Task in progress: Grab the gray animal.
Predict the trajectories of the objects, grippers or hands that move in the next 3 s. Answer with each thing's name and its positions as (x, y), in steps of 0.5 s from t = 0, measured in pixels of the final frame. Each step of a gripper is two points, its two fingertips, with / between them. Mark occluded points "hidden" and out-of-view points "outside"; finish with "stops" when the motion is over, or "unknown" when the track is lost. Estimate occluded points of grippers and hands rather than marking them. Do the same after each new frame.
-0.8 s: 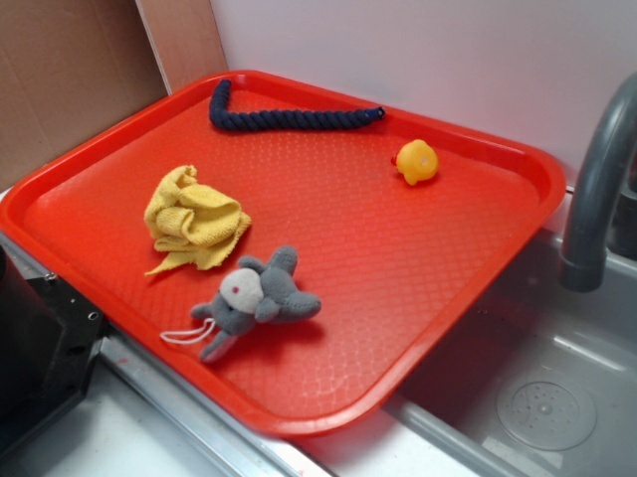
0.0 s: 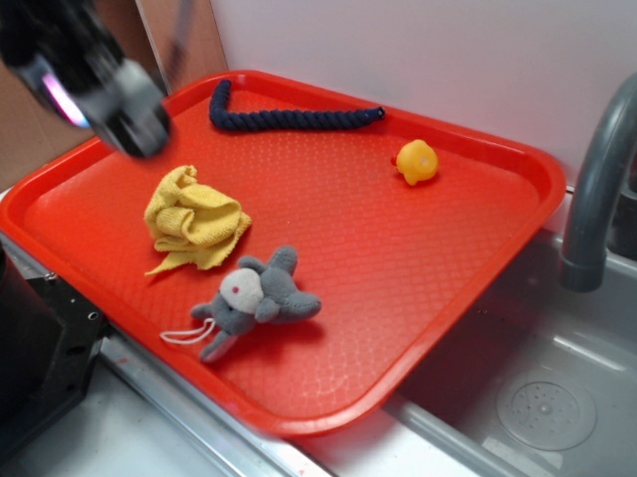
gray plush animal: (258, 297) (262, 293) (282, 275) (289, 268) (285, 234) (173, 103) (70, 3)
robot's right gripper: (103, 142)/(150, 170) (194, 319)/(248, 360) (244, 289)/(286, 329) (263, 276)/(294, 307) (260, 274)/(278, 292) (178, 128)/(195, 136) outside

